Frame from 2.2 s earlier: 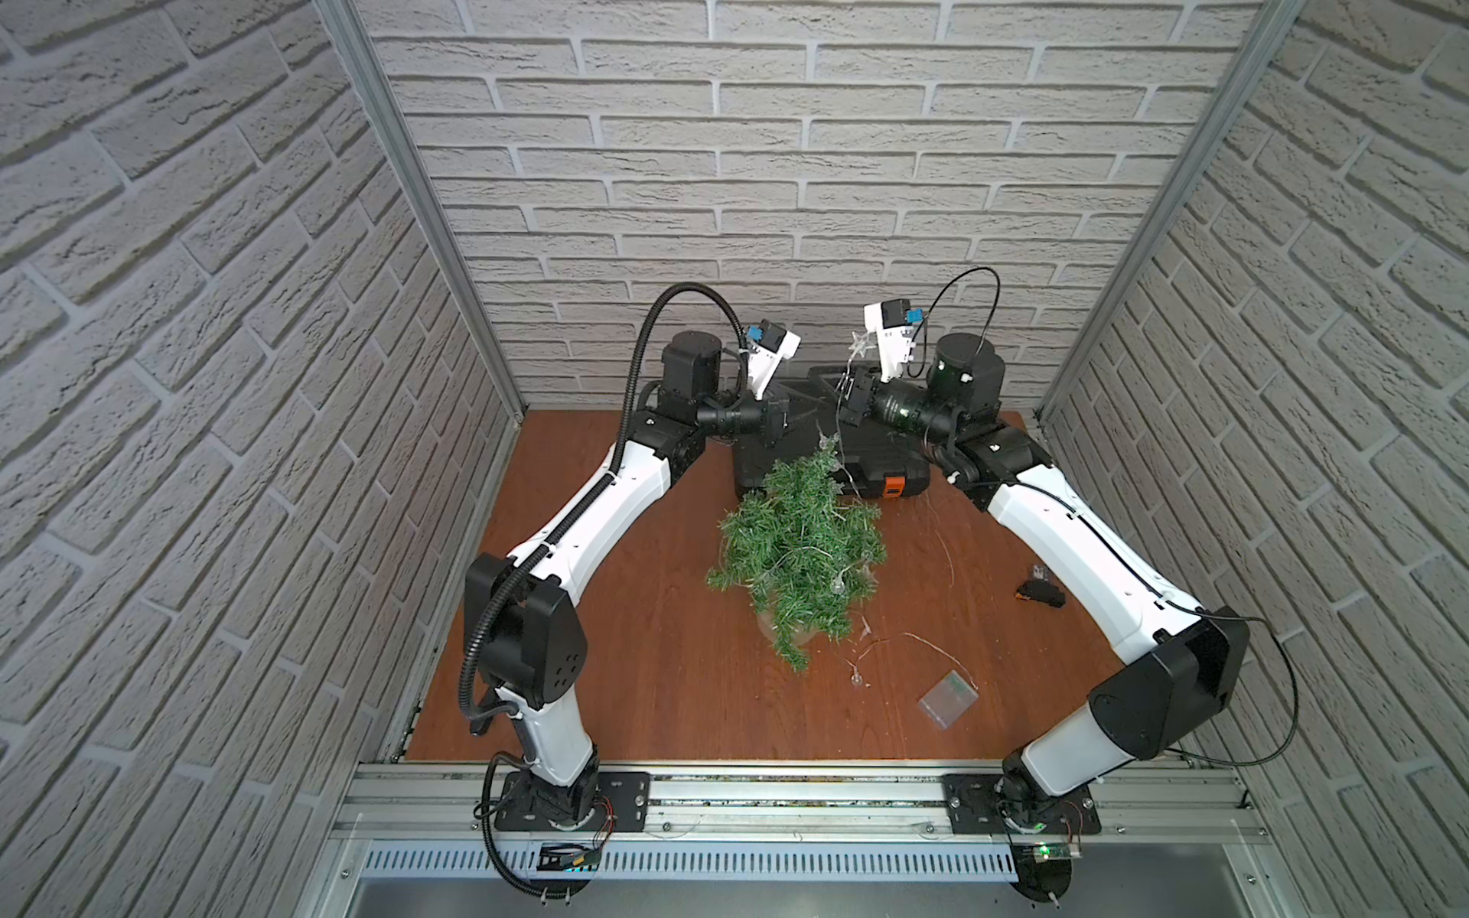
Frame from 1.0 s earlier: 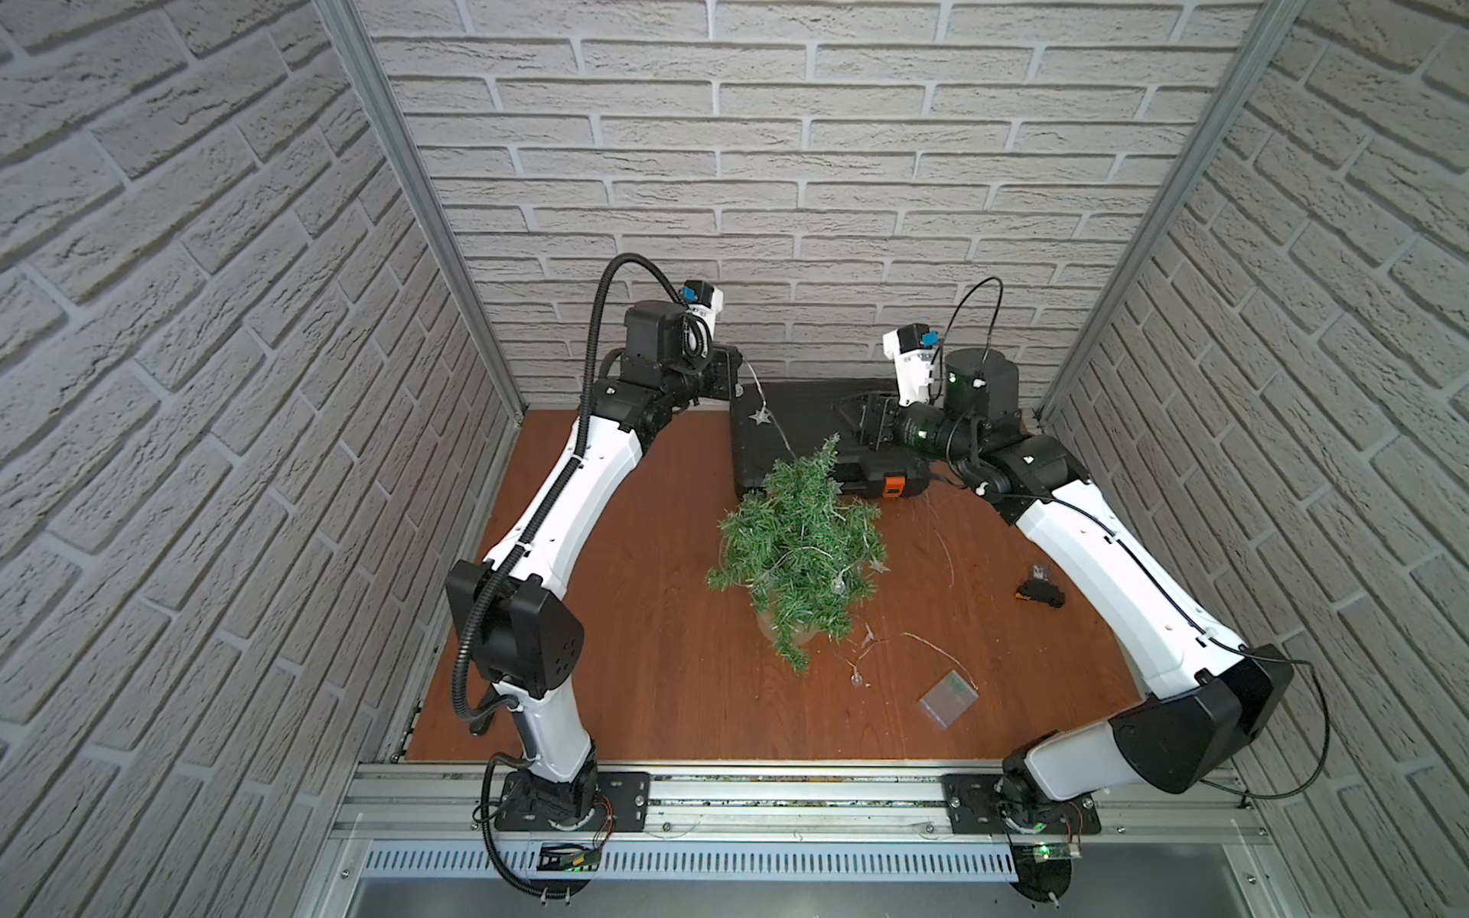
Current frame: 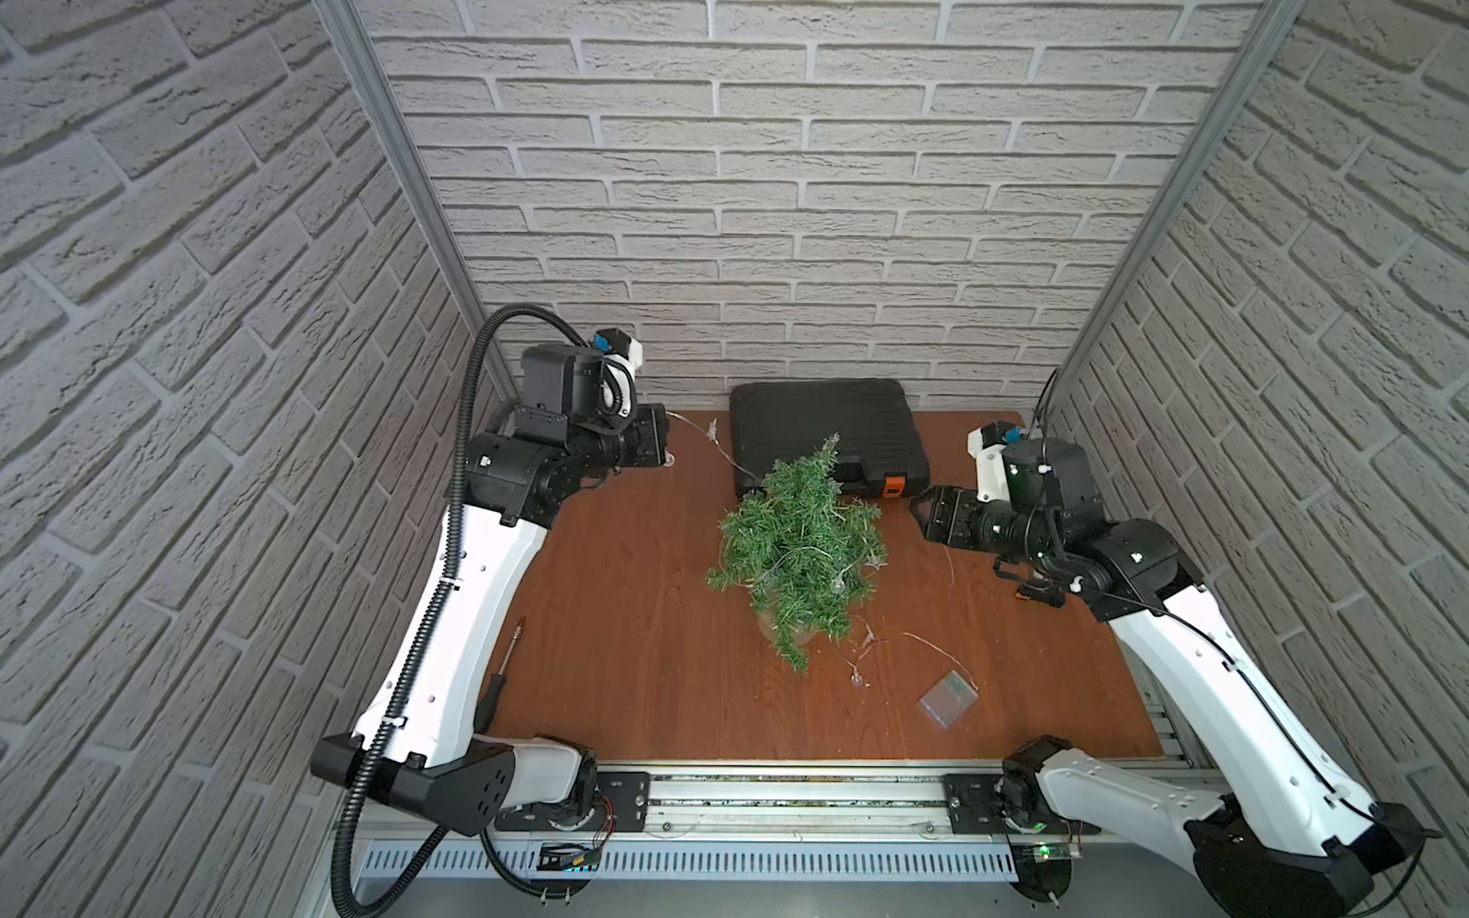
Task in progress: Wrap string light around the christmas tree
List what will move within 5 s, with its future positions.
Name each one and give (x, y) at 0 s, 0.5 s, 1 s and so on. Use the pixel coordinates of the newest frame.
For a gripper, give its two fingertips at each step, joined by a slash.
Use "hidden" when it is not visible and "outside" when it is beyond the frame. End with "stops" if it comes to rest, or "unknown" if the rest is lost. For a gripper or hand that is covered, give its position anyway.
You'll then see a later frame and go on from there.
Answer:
string light wire: (808, 553) (815, 573) (817, 582) (817, 583) (817, 583) (817, 583) (817, 583) (817, 583) (817, 582) (819, 579) (831, 571)
clear battery box: (948, 700) (948, 700) (948, 700) (948, 700) (948, 700) (947, 700) (943, 699) (935, 696) (932, 679) (938, 651) (982, 576)
robot's left gripper: (669, 426)/(669, 426) (705, 547)/(705, 547) (735, 605)/(735, 605) (741, 601)/(750, 600) (702, 590)/(751, 587) (683, 587)/(737, 583) (661, 581)/(719, 574) (653, 581)/(711, 574) (656, 578)/(715, 570) (667, 571)/(724, 566) (698, 548)/(754, 552)
robot's right gripper: (913, 503)/(954, 510) (928, 565)/(981, 580) (932, 602)/(985, 623) (931, 627)/(984, 654) (927, 659)/(981, 687) (916, 672)/(974, 707) (915, 675)/(968, 710) (915, 670)/(952, 699) (920, 673)/(948, 695) (922, 628)/(949, 646) (983, 522)/(1016, 538)

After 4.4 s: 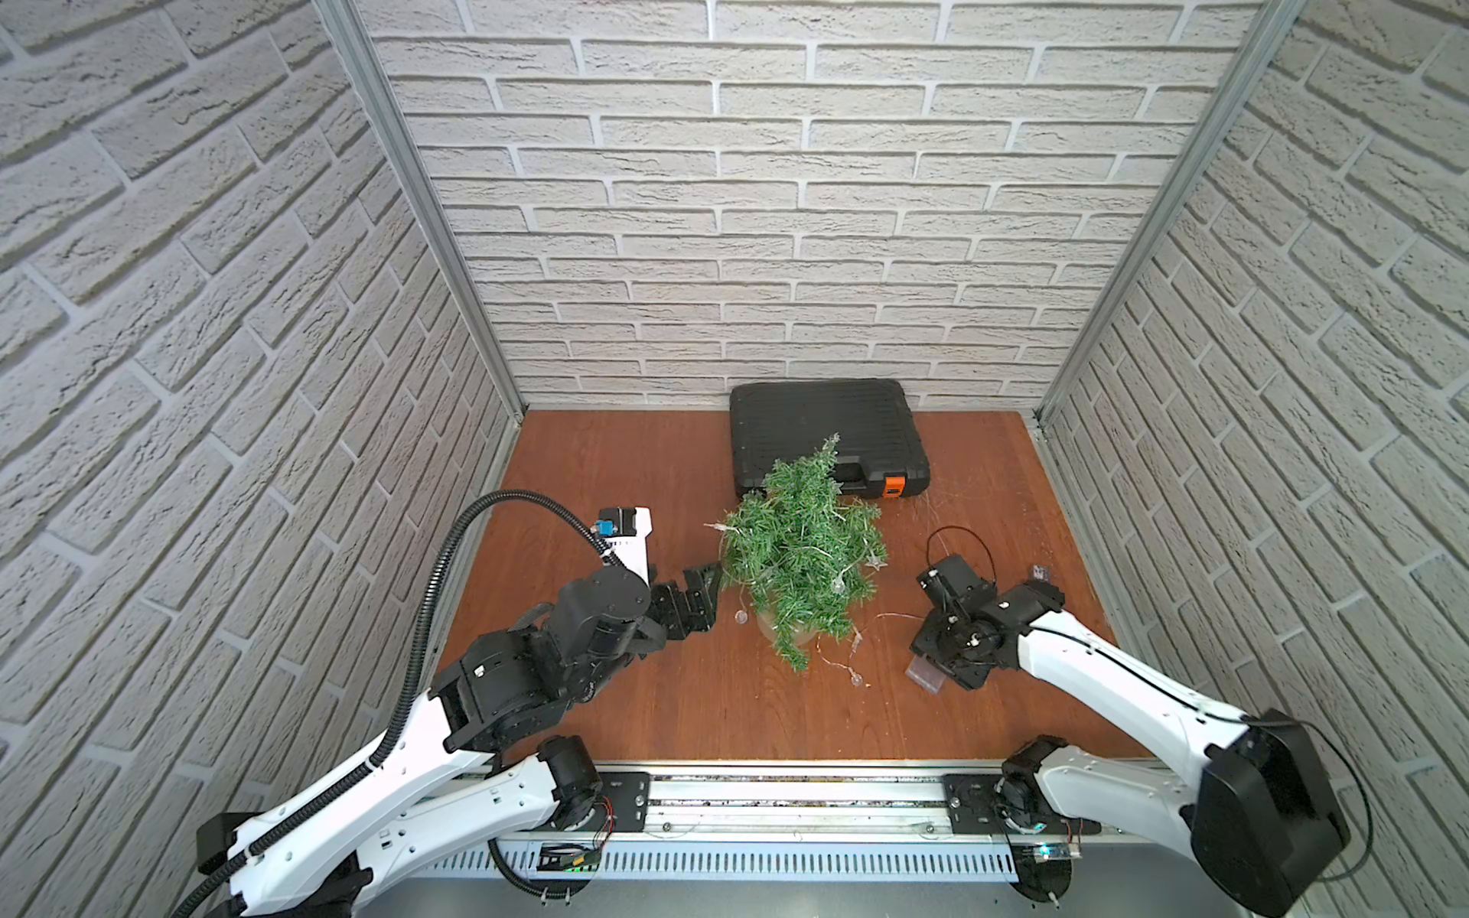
string light wire: (817, 581) (829, 573) (840, 565) (838, 555) (823, 547) (816, 549) (817, 559) stops
clear battery box: (930, 666) (974, 591) (1018, 516) (1000, 463) (935, 444) (892, 451) (869, 459) (861, 461) (863, 461) (876, 449) (875, 439)
robot's left gripper: (662, 573)/(720, 566) (696, 554)/(752, 558) (743, 529)/(797, 547) (785, 518)/(840, 549) (808, 505)/(868, 548) (823, 461)/(891, 506) (845, 466)/(882, 490) (856, 474)/(873, 485) (858, 474)/(873, 483) (864, 478)/(879, 487) (878, 450)/(893, 458)
robot's right gripper: (920, 649)/(947, 668) (968, 546)/(1000, 562) (1021, 478)/(1053, 490) (988, 454)/(1004, 458) (920, 420)/(931, 425) (878, 445)/(892, 458) (862, 443)/(874, 459) (853, 451)/(864, 468) (851, 443)/(866, 470) (912, 470)/(935, 486) (908, 585)/(948, 557)

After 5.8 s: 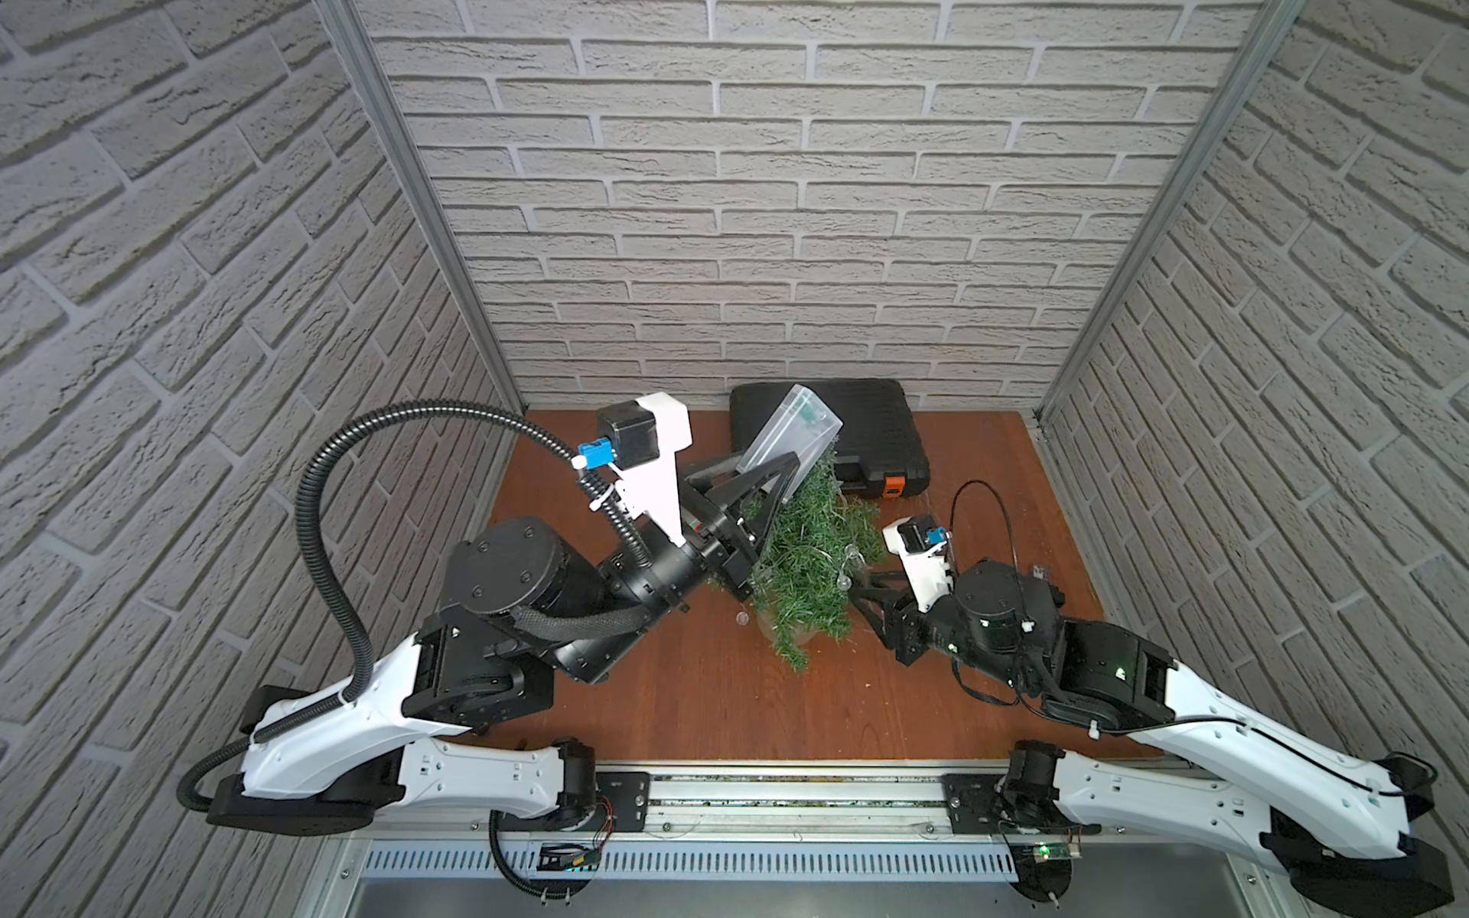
clear battery box: (790, 441) (861, 444) (933, 446) (871, 440) (710, 421) (627, 379) (652, 372) (775, 367) (816, 366) (824, 376) (825, 376)
robot's left gripper: (788, 454)/(800, 461) (877, 493)/(891, 501) (959, 449)/(974, 456) (859, 481)/(871, 492) (681, 441)/(693, 446) (634, 391)/(650, 391) (650, 385)/(662, 380) (774, 374)/(781, 369) (817, 373)/(823, 365) (822, 386)/(827, 377) (828, 387)/(832, 377)
robot's right gripper: (852, 592)/(870, 580) (870, 599)/(894, 587) (888, 610)/(924, 596) (883, 598)/(922, 582) (866, 626)/(903, 590) (887, 582)/(936, 555) (902, 537)/(961, 514) (893, 481)/(951, 474) (870, 401)/(892, 426) (848, 366)/(848, 393) (840, 371)/(838, 396)

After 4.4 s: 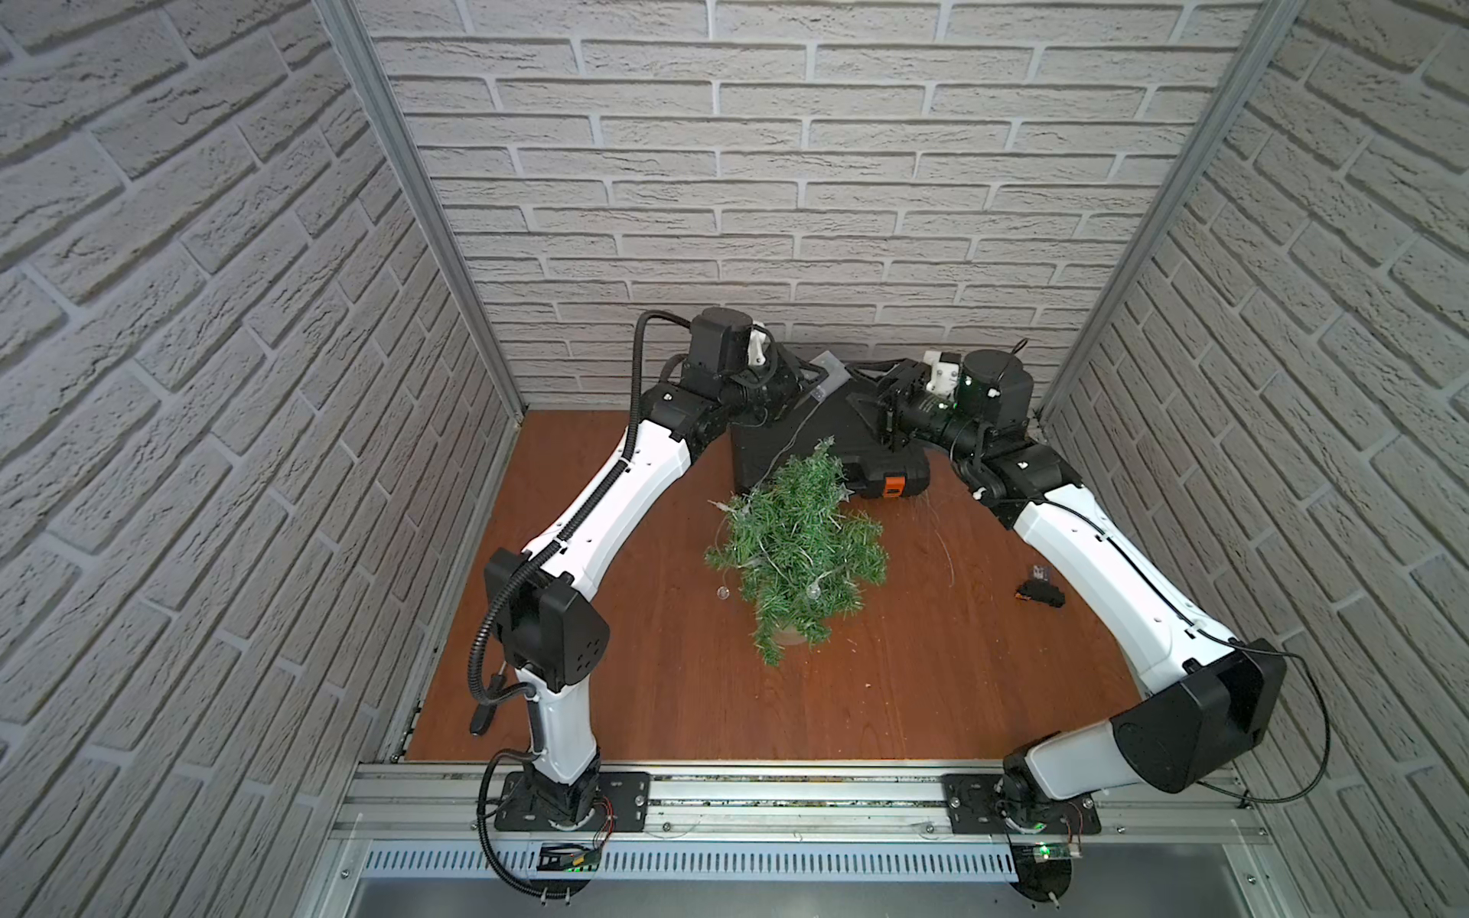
clear battery box: (824, 376) (824, 376) (828, 376) (828, 377) (824, 381) (821, 388) (839, 422) (853, 483) (876, 503) (901, 521) (911, 563)
robot's left gripper: (822, 383)/(828, 375) (827, 386)/(832, 376) (832, 384)/(836, 374) (831, 389)/(835, 379) (823, 400)/(834, 369) (766, 409)/(786, 358) (739, 431)/(771, 394) (735, 441)/(770, 411) (743, 455)/(781, 429) (738, 465)/(779, 442) (737, 470)/(777, 447)
robot's right gripper: (849, 368)/(850, 396) (841, 372)/(839, 398) (842, 364)/(838, 388) (842, 361)/(838, 378) (839, 362)/(835, 376) (828, 370)/(826, 382) (844, 399)/(844, 409) (847, 460)/(850, 466) (867, 479)/(871, 483) (893, 496)/(899, 497) (894, 546)/(902, 544)

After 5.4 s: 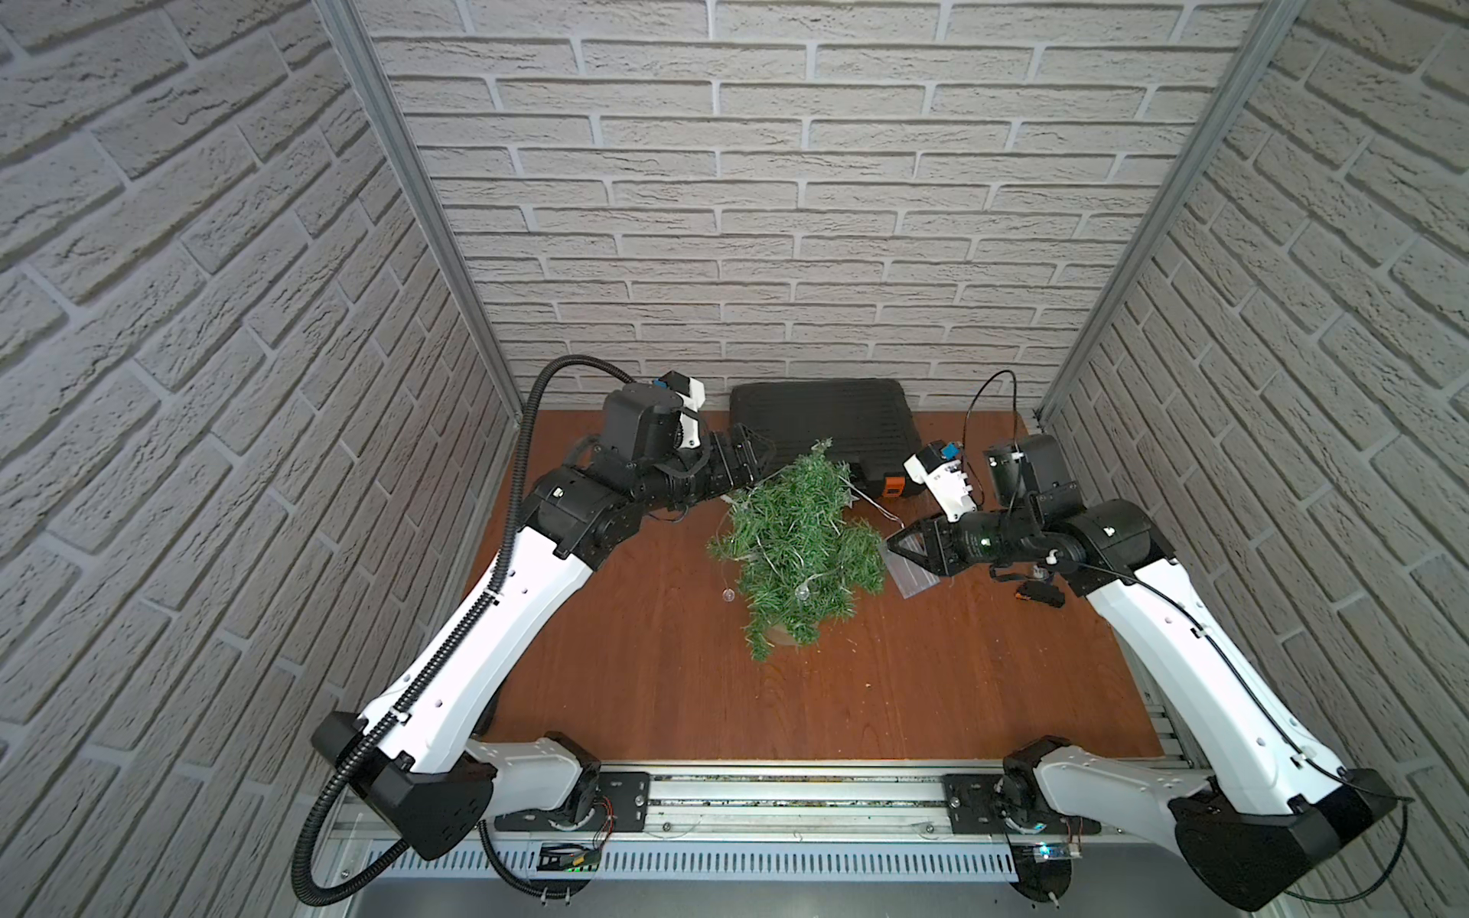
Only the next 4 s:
robot's left gripper: (733, 472)/(774, 449) (723, 470)/(763, 449) (724, 475)/(763, 455) (649, 468)/(711, 455) (546, 543)/(606, 524) (526, 591)/(582, 572) (544, 556)/(595, 541) (561, 542)/(612, 533) (561, 542)/(612, 533)
robot's right gripper: (892, 544)/(901, 540) (897, 525)/(907, 518) (874, 515)/(885, 507) (942, 487)/(995, 474) (941, 529)/(1000, 523) (954, 548)/(1009, 552) (938, 531)/(989, 532) stops

